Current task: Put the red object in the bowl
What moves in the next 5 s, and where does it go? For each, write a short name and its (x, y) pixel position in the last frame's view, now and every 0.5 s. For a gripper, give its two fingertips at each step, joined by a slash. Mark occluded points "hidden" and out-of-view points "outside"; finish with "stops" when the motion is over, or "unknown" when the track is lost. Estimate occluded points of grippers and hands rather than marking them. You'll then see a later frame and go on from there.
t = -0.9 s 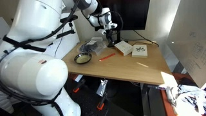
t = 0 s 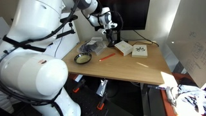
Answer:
red plastic stick: (107, 57) (107, 57) (107, 57) (106, 57) (106, 56) (104, 54) (98, 51) (94, 52) (98, 53) (94, 55) (88, 53)
gripper: (113, 44)/(109, 42) (111, 48)/(108, 46) (114, 56)/(110, 53) (114, 55)/(112, 53) (113, 54)/(113, 54) (111, 51)/(111, 51) (104, 47)/(104, 47) (101, 51)/(101, 51) (106, 52)/(106, 52) (103, 53)/(103, 53) (98, 52)/(98, 52)

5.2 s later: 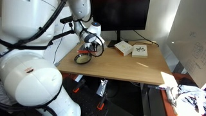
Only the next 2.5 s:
red plastic stick: (85, 52) (84, 50) (82, 53) (81, 53) (81, 54) (82, 59)
gripper: (95, 51)/(95, 51) (94, 53)/(94, 52) (90, 56)/(90, 56) (87, 54)/(87, 54) (85, 56)/(85, 55) (89, 56)/(88, 53)

